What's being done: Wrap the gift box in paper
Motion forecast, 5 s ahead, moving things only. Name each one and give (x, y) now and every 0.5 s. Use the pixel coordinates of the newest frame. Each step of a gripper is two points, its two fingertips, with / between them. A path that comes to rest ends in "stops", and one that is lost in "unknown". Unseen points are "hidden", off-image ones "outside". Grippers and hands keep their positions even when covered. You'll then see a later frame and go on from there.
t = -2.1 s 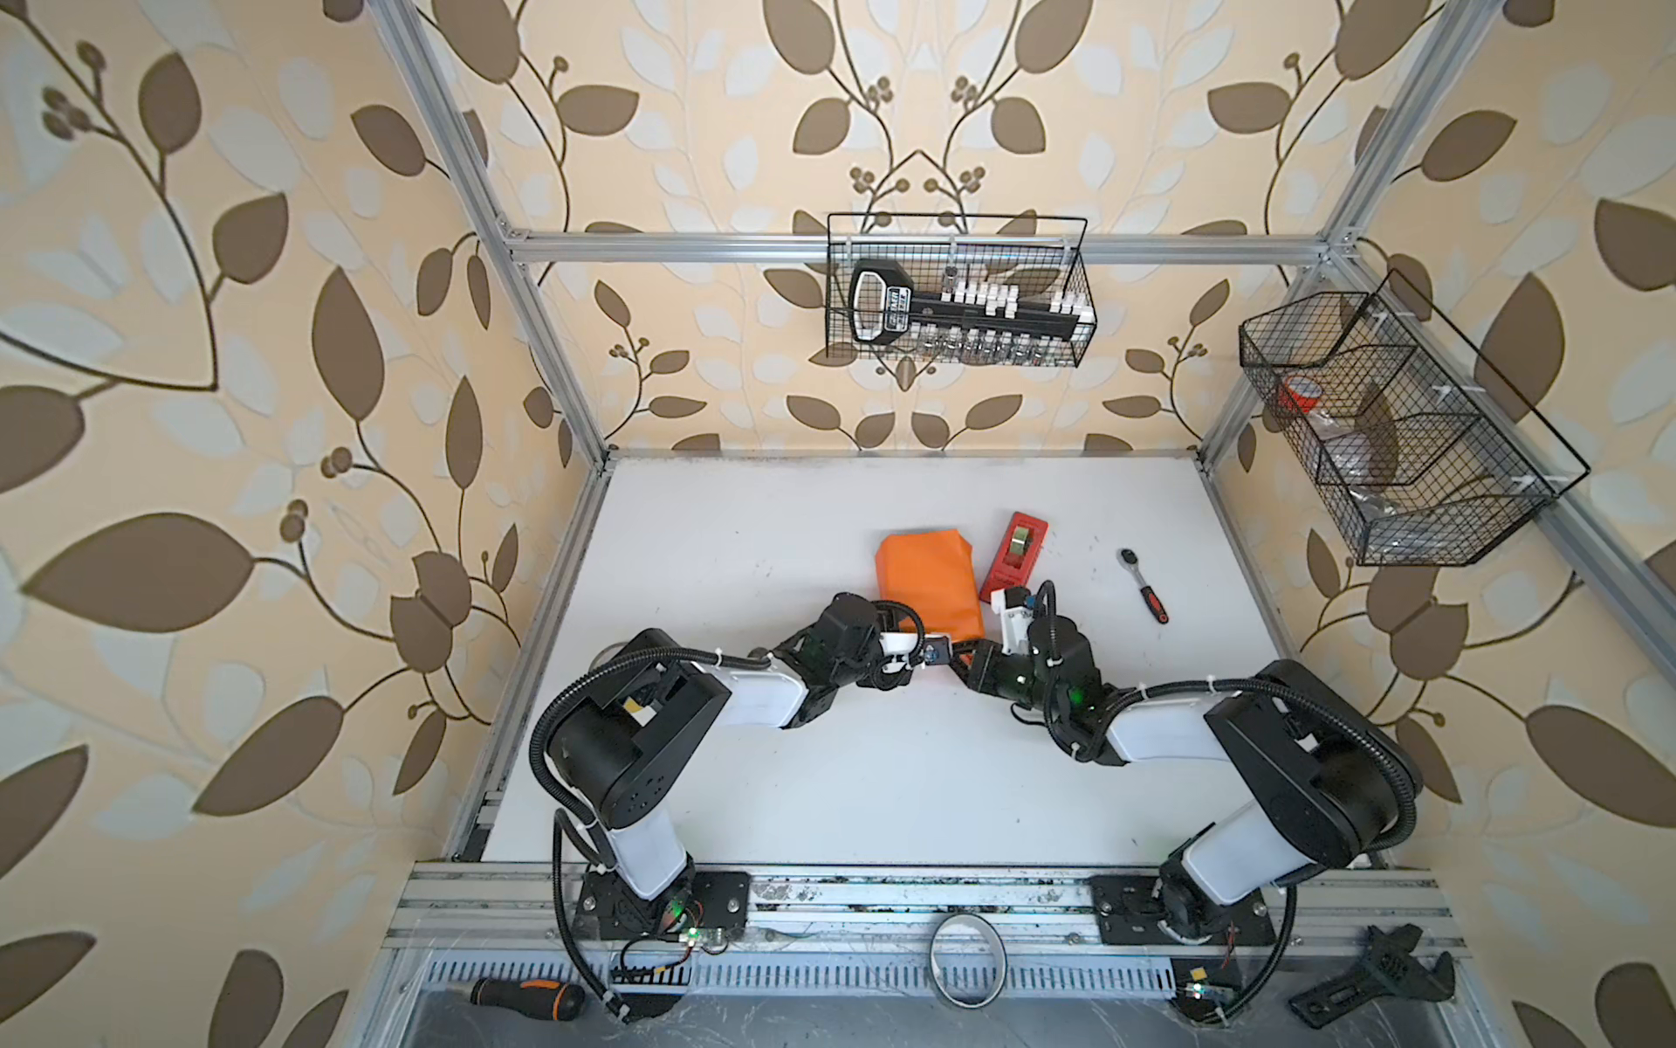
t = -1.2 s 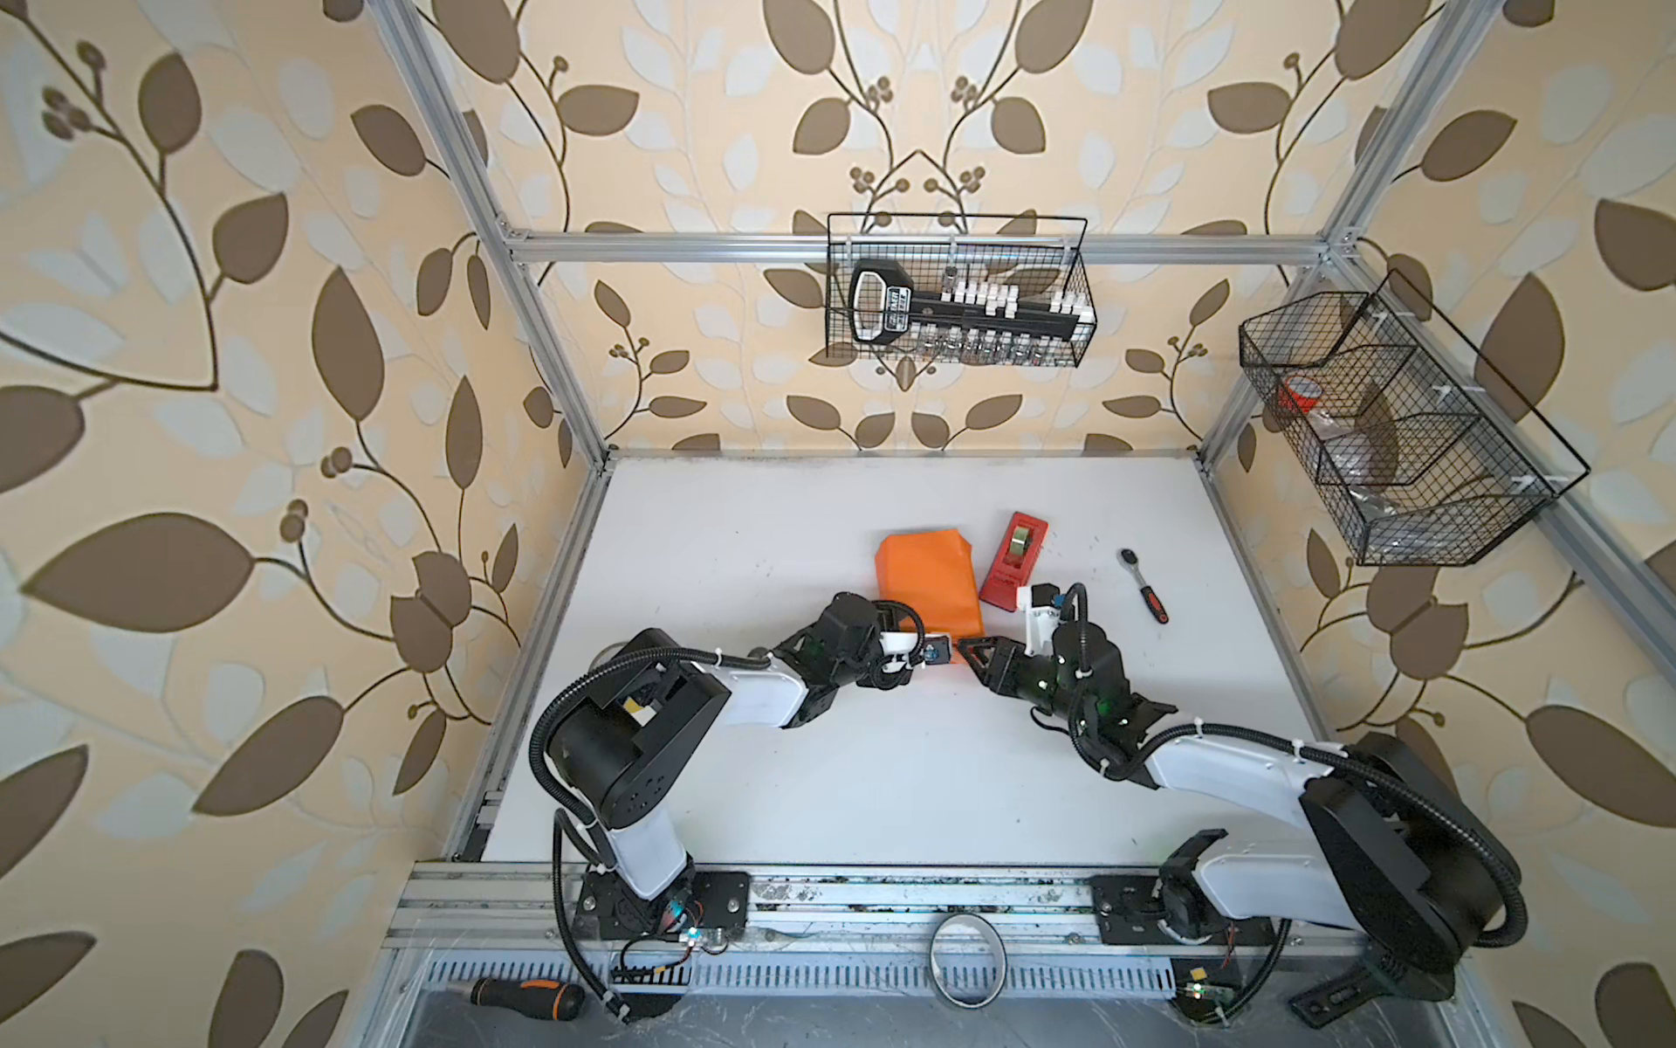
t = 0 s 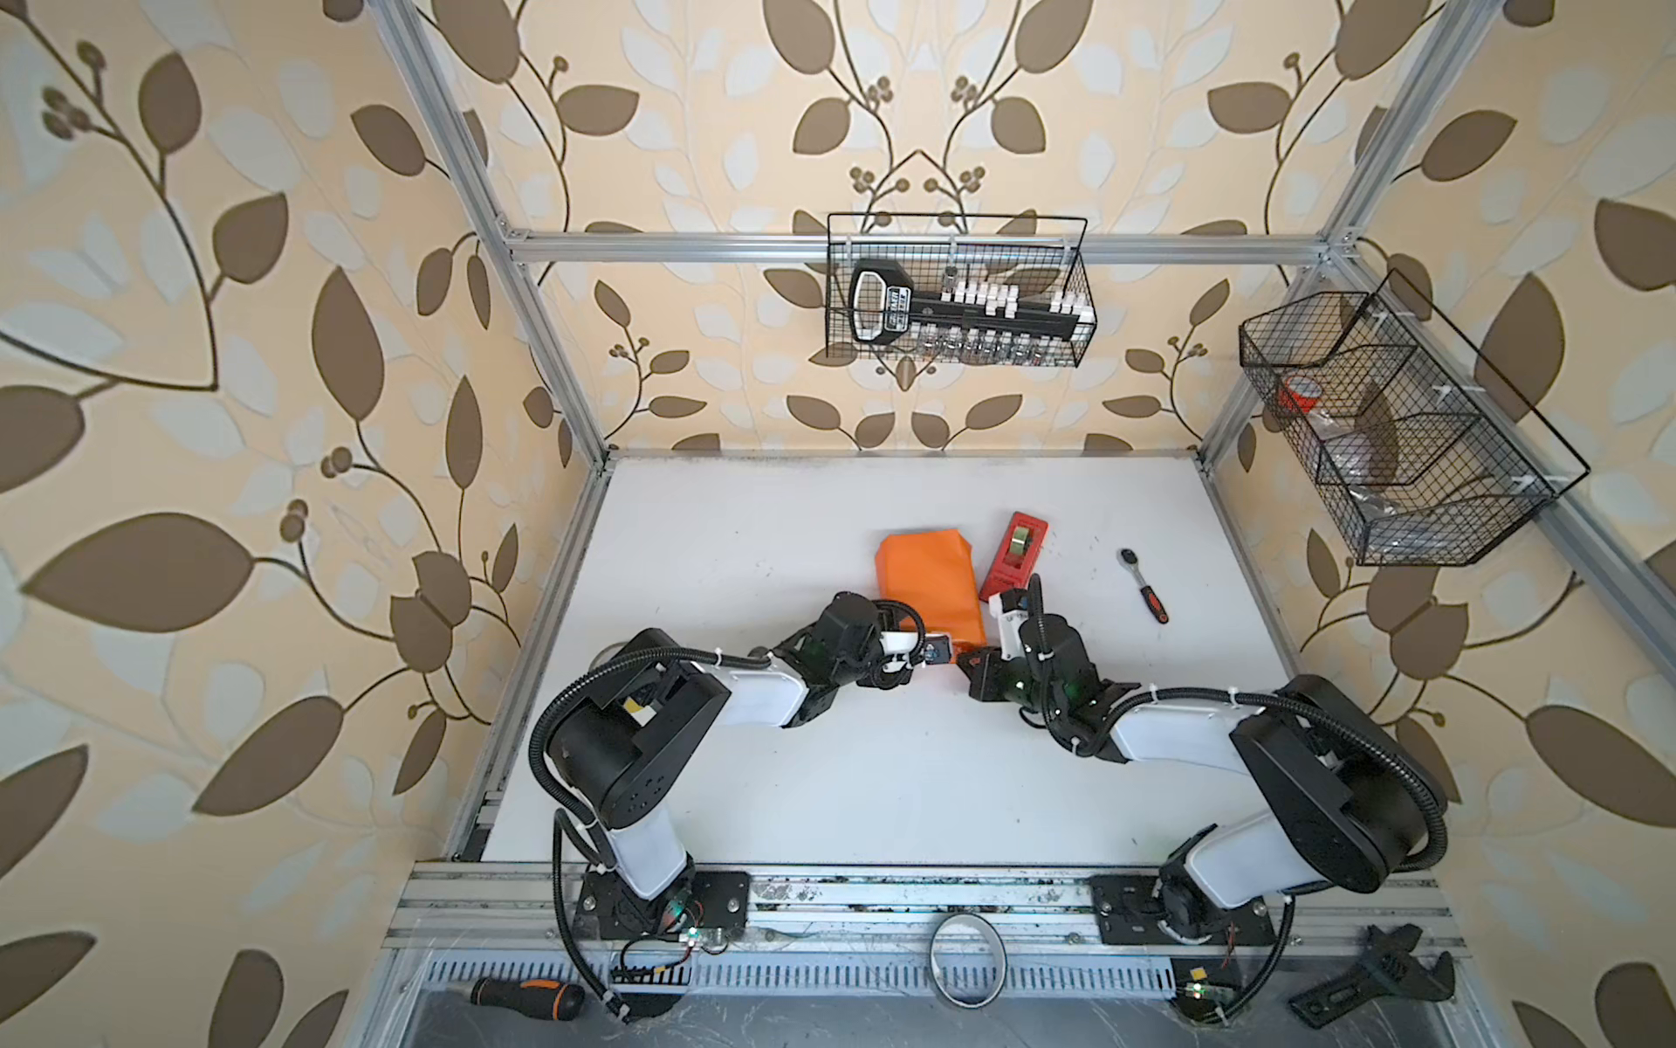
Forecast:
box wrapped in orange paper: (930, 595) (930, 595) (930, 595) (930, 595) (930, 596) (930, 598) (930, 600) (931, 592) (930, 591) (922, 621) (924, 642)
left gripper: (932, 658)/(927, 642) (932, 658)/(927, 642) (932, 658)/(927, 642) (932, 658)/(927, 642) (930, 641)/(925, 627) (925, 613)/(922, 603) (920, 585)/(920, 579) (922, 561)/(922, 555) (923, 547)/(923, 542) (917, 574)/(917, 568) (919, 608)/(919, 600)
right gripper: (956, 660)/(959, 655) (958, 667)/(960, 661) (952, 664)/(954, 657) (947, 653)/(949, 645) (943, 633)/(945, 625) (938, 608)/(939, 602) (933, 584)/(933, 578) (935, 561)/(936, 555) (938, 551)/(940, 545) (940, 591)/(941, 585) (941, 617)/(944, 612)

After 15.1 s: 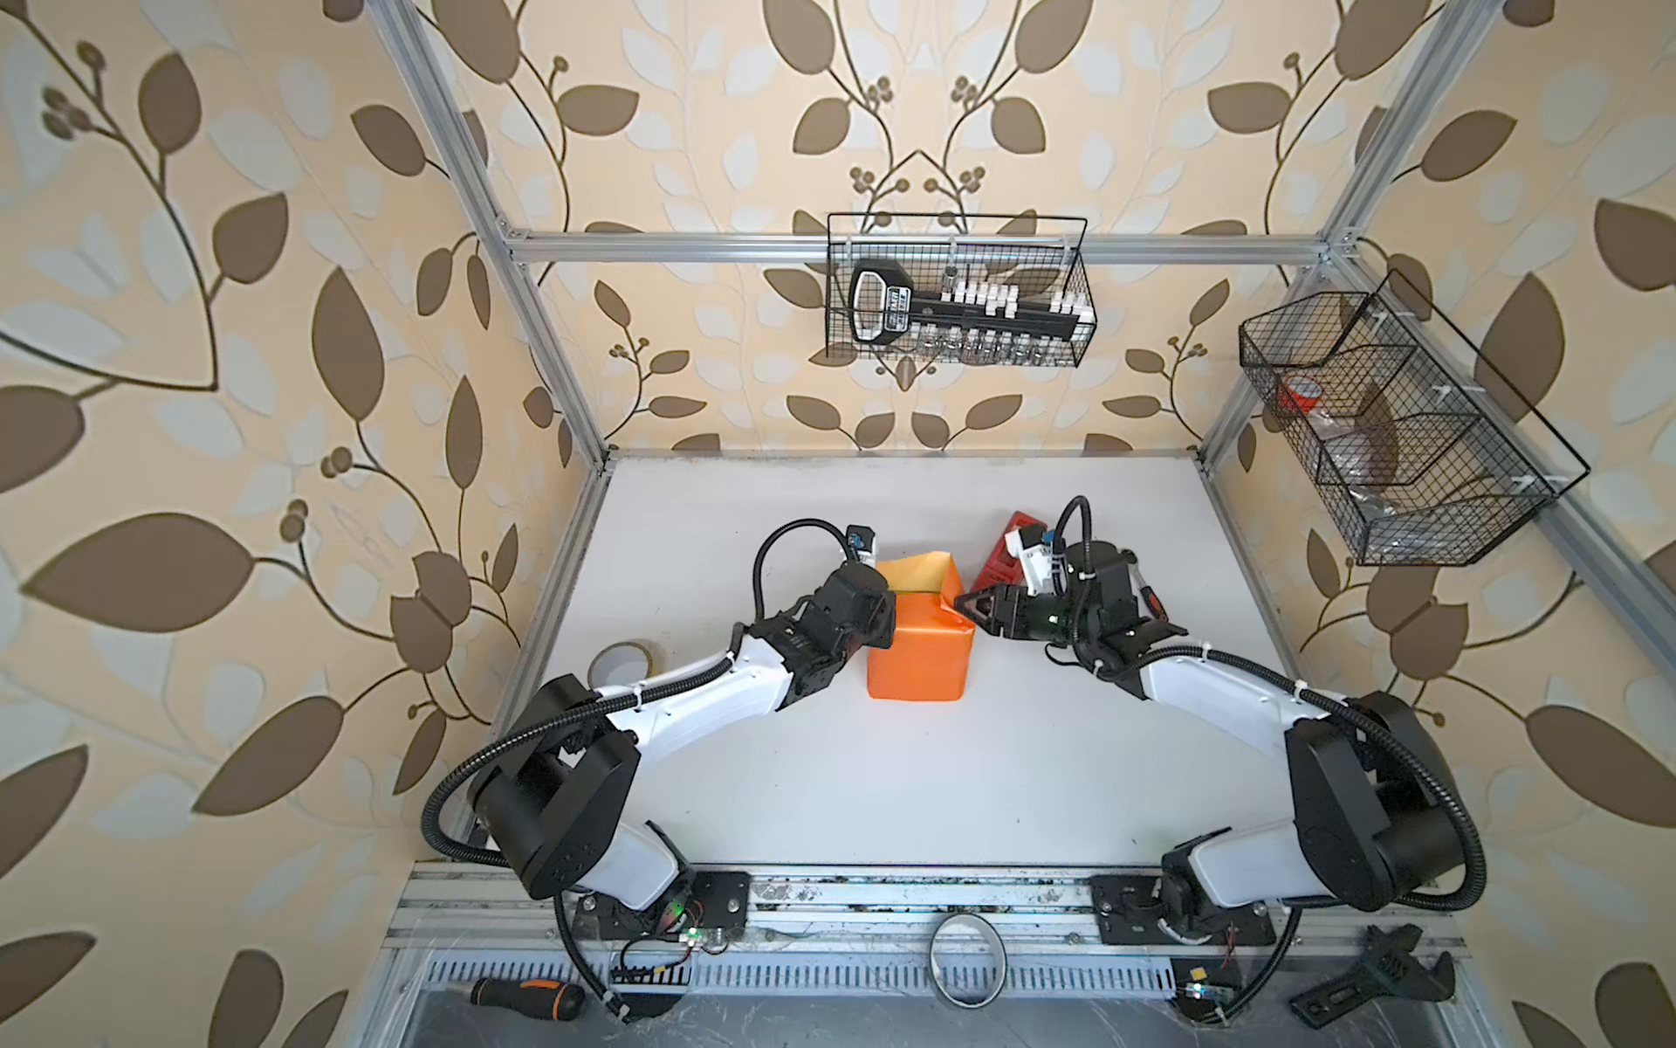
left gripper: (893, 610)/(890, 603) (894, 610)/(891, 603) (896, 610)/(893, 603) (896, 587)/(893, 579) (869, 583)/(866, 575) (891, 599)/(888, 591) (903, 600)/(901, 593) (914, 604)/(914, 598) stops

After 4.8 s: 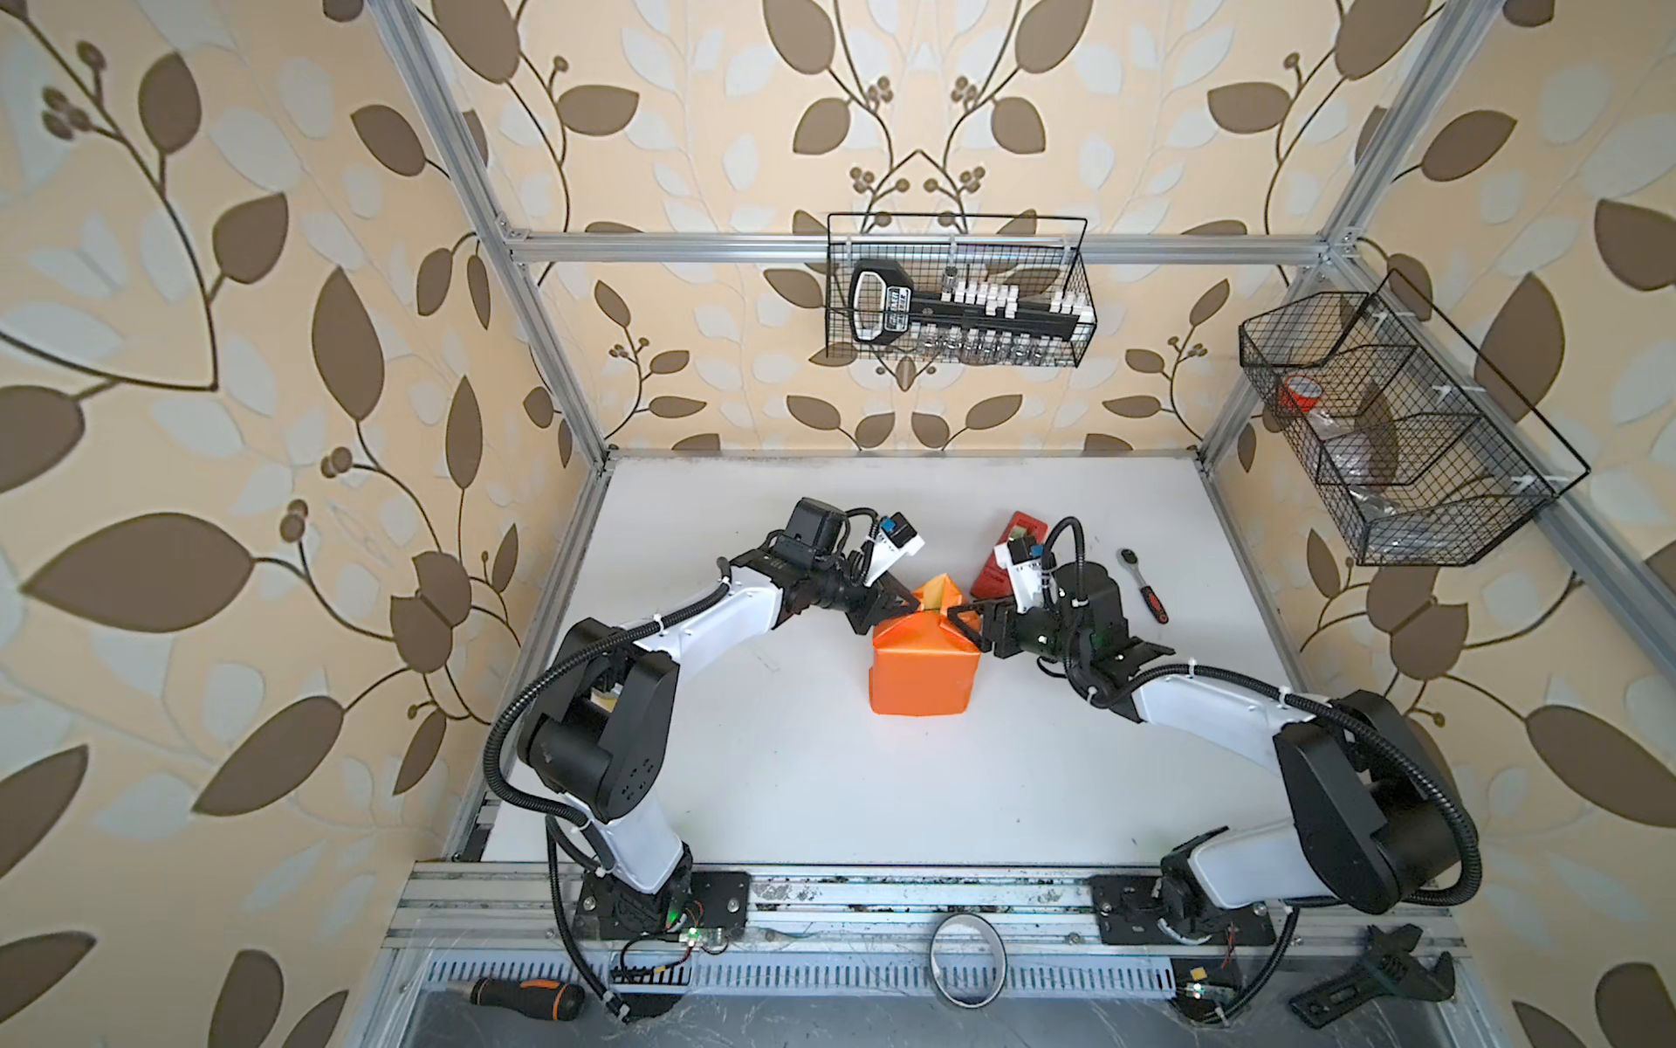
box wrapped in orange paper: (924, 658) (924, 665) (922, 665) (922, 668) (922, 671) (922, 675) (920, 680) (922, 684) (922, 686) (924, 691) (923, 705)
left gripper: (919, 608)/(919, 603) (917, 615)/(917, 608) (917, 616)/(917, 608) (917, 623)/(917, 615) (926, 624)/(926, 618) (925, 630)/(925, 622) (923, 641)/(923, 633) (922, 649)/(922, 641) (924, 650)/(922, 644) (927, 662)/(927, 657) (914, 654)/(914, 648)
right gripper: (945, 613)/(948, 608) (945, 623)/(948, 618) (948, 633)/(950, 628) (946, 634)/(948, 629) (945, 634)/(948, 629) (943, 634)/(946, 629) (945, 636)/(947, 629) (965, 629)/(967, 624) (937, 607)/(940, 602) (942, 637)/(945, 629) (943, 652)/(945, 646)

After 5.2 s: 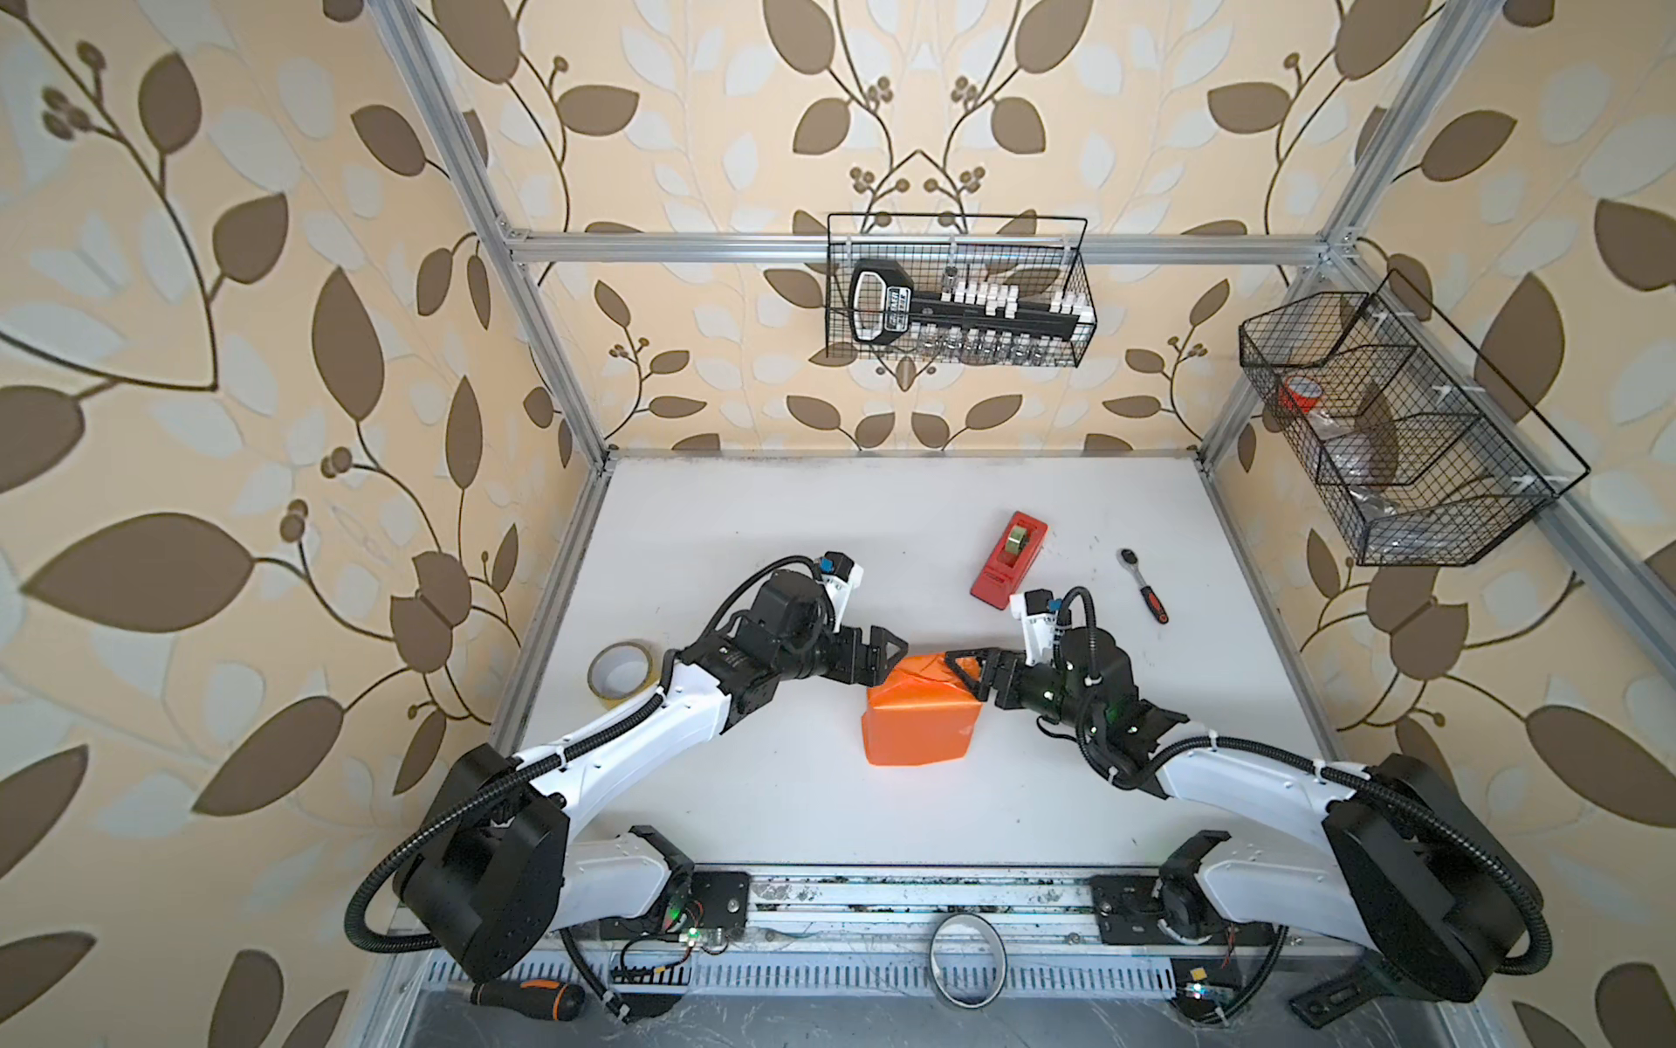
box wrapped in orange paper: (922, 710) (924, 715) (927, 720) (930, 723) (932, 726) (934, 730) stops
left gripper: (909, 650)/(909, 645) (917, 659)/(917, 653) (929, 675)/(929, 670) (930, 677)/(930, 672) (931, 681)/(931, 676) (933, 692)/(933, 687) (934, 694)/(934, 689) (936, 698)/(935, 692) stops
right gripper: (943, 658)/(945, 652) (944, 658)/(946, 651) (945, 650)/(948, 642) (954, 665)/(956, 658) (962, 679)/(965, 673) (962, 677)/(964, 669) (959, 684)/(962, 676) (961, 692)/(963, 684) (964, 699)/(966, 691) (974, 657)/(977, 651) (1013, 591)/(1016, 586)

